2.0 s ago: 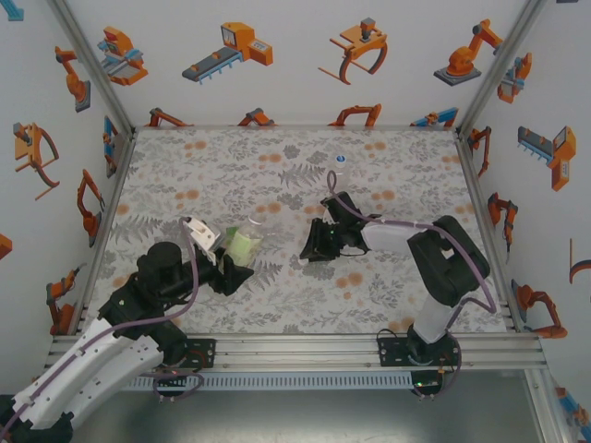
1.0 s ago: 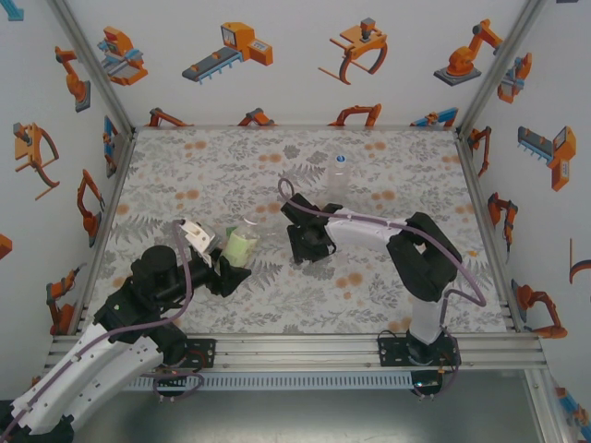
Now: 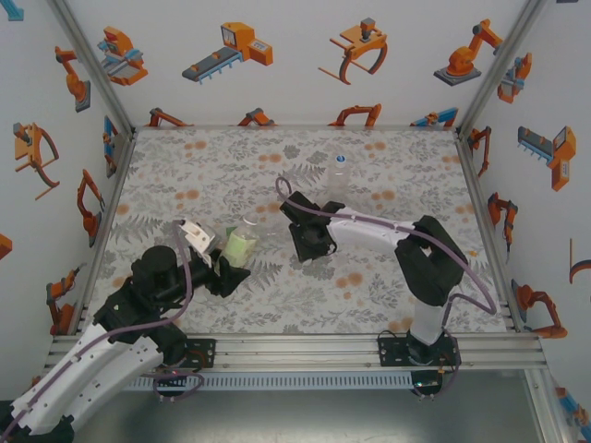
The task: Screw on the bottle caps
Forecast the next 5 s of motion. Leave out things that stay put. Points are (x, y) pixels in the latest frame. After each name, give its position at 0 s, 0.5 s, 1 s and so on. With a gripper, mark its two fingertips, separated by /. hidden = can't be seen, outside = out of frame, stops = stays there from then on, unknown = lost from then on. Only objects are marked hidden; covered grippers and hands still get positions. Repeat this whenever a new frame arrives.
clear bottle with pale green label: (239, 247) (244, 246) (247, 257) (251, 269) (250, 275) (251, 281) (252, 281) (253, 282) (253, 284) (251, 286) (253, 289)
white bottle cap: (307, 260) hidden hidden hidden (319, 246) (312, 251) (306, 261) (299, 272) (292, 278) (284, 279) (285, 281)
robot's left gripper: (235, 246)/(248, 259) (239, 247)/(252, 259) (243, 249)/(254, 264) (251, 260)/(256, 282) (249, 264)/(253, 287) (252, 271)/(254, 294) (254, 274)/(255, 297) (254, 272)/(256, 295) (253, 274)/(255, 296) (253, 277)/(254, 300) (256, 280)/(256, 303)
robot's right gripper: (299, 246)/(308, 244) (305, 244)/(315, 242) (307, 239)/(317, 236) (311, 229)/(320, 223) (313, 240)/(319, 230) (307, 248)/(310, 236) (301, 260)/(302, 247) (299, 268)/(299, 254) (287, 280)/(286, 266) (282, 281)/(281, 266) (282, 285)/(280, 270)

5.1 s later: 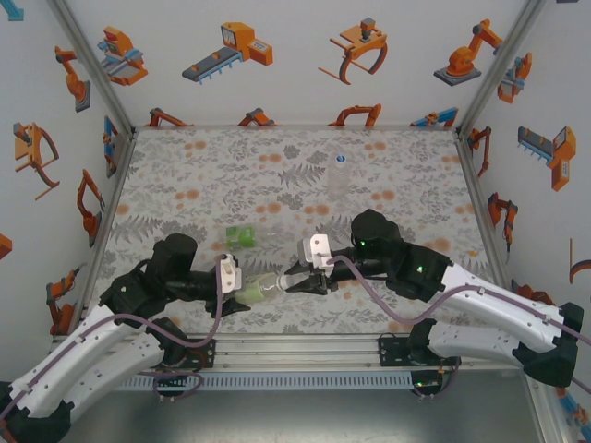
clear bottle with pale green label: (254, 290) (254, 286) (256, 282) (259, 279) (262, 279) (263, 282) (262, 283) stops
white bottle cap: (285, 281) (283, 274) (283, 270) (287, 270) (291, 270) (293, 272) (293, 275) (292, 277) stops
robot's left gripper: (256, 281)/(256, 303) (254, 276)/(256, 298) (256, 274)/(258, 295) (261, 270)/(262, 292) (263, 269)/(264, 291) (264, 271)/(264, 294) (264, 273)/(264, 296) stops
robot's right gripper: (282, 286)/(280, 271) (278, 264)/(282, 254) (288, 250)/(295, 255) (288, 244)/(300, 251) (289, 234)/(307, 237) (297, 254)/(306, 233) (299, 274)/(300, 248) (299, 285)/(297, 259) (294, 286)/(291, 265) (290, 288)/(287, 268) (292, 290)/(288, 268)

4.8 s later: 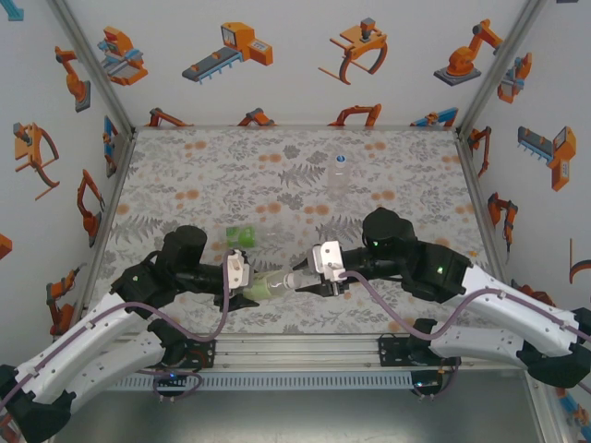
clear bottle with pale green label: (261, 287) (261, 287) (261, 287) (261, 284) (264, 279) (268, 275) (269, 277) (268, 281) (266, 282) (265, 281) (263, 279)
white bottle cap: (292, 280) (292, 280) (292, 280) (292, 278) (289, 268) (295, 265) (297, 266) (297, 275) (295, 277) (292, 274) (289, 270)
robot's left gripper: (266, 277)/(264, 300) (266, 277)/(264, 300) (266, 277)/(264, 300) (265, 275)/(264, 298) (268, 269)/(268, 291) (273, 265)/(273, 286) (276, 266)/(275, 287) (272, 276)/(270, 298) (271, 275)/(269, 298) (271, 276)/(269, 298) (266, 270)/(266, 292)
robot's right gripper: (291, 289)/(288, 269) (290, 292)/(287, 271) (288, 289)/(286, 271) (286, 281)/(286, 266) (293, 248)/(300, 248) (299, 241)/(310, 247) (302, 235)/(318, 227) (295, 284)/(296, 260) (292, 288)/(291, 268) (289, 284)/(289, 269) (290, 252)/(297, 248)

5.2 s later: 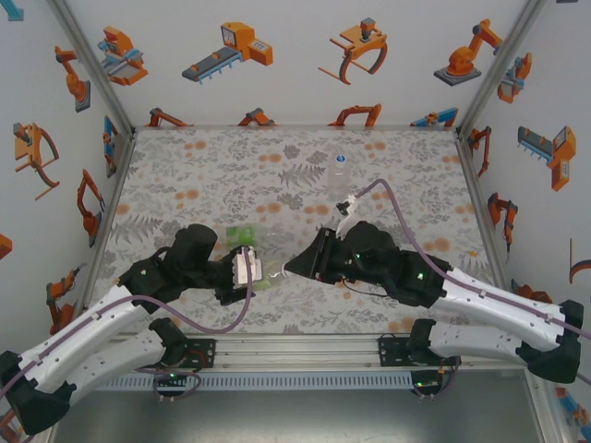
robot's right gripper: (294, 248)/(302, 251) (293, 244)/(305, 249) (307, 235)/(325, 227) (310, 245)/(324, 228) (306, 266)/(313, 241) (307, 283)/(307, 254) (293, 288)/(291, 265) (285, 286)/(283, 267) (281, 277)/(282, 263) (289, 251)/(297, 254) (289, 242)/(305, 242)

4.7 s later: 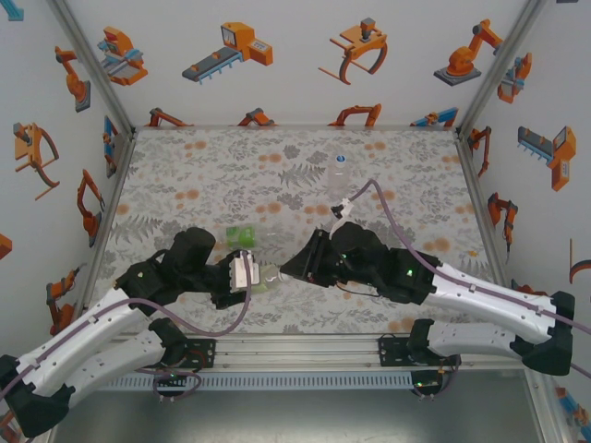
robot's right gripper: (290, 251)/(298, 255) (294, 246)/(309, 234) (294, 294)/(289, 268) (286, 294)/(282, 273) (282, 288)/(280, 273) (284, 253)/(292, 253) (283, 242)/(299, 242) (286, 267)/(293, 244) (282, 289)/(279, 269) (281, 288)/(279, 275) (279, 259)/(286, 252)

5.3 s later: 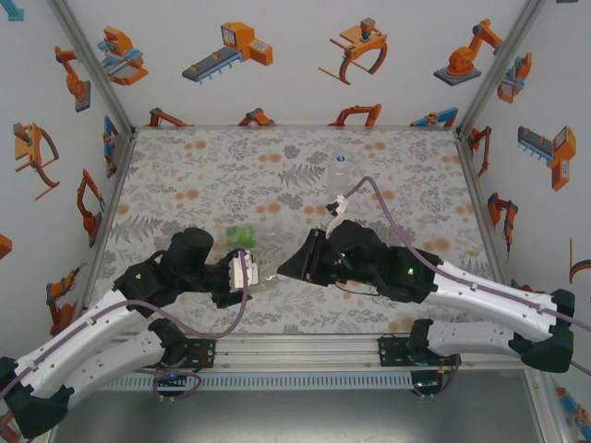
clear bottle with pale green label: (257, 280) (260, 281) (259, 283) (259, 283) (257, 282) (255, 279) (253, 275) (254, 274) (261, 269) (291, 247) (322, 225)
white bottle cap: (282, 272) (286, 276) (285, 279) (285, 279) (282, 276) (279, 271) (279, 269) (280, 268) (287, 262) (312, 233) (337, 205)
robot's left gripper: (260, 272)/(261, 294) (264, 274)/(264, 296) (264, 276)/(263, 299) (264, 276)/(263, 299) (262, 276)/(262, 299) (256, 270)/(258, 293) (257, 269)/(259, 291) (258, 267)/(260, 289) (257, 265)/(260, 287) (254, 251)/(261, 289) (250, 246)/(260, 285)
robot's right gripper: (287, 250)/(295, 254) (290, 242)/(302, 232) (283, 285)/(282, 263) (280, 290)/(278, 270) (275, 276)/(277, 263) (282, 248)/(290, 251) (284, 244)/(294, 251) (284, 242)/(295, 250) (287, 243)/(295, 249) (296, 233)/(305, 239) (345, 178)/(357, 182)

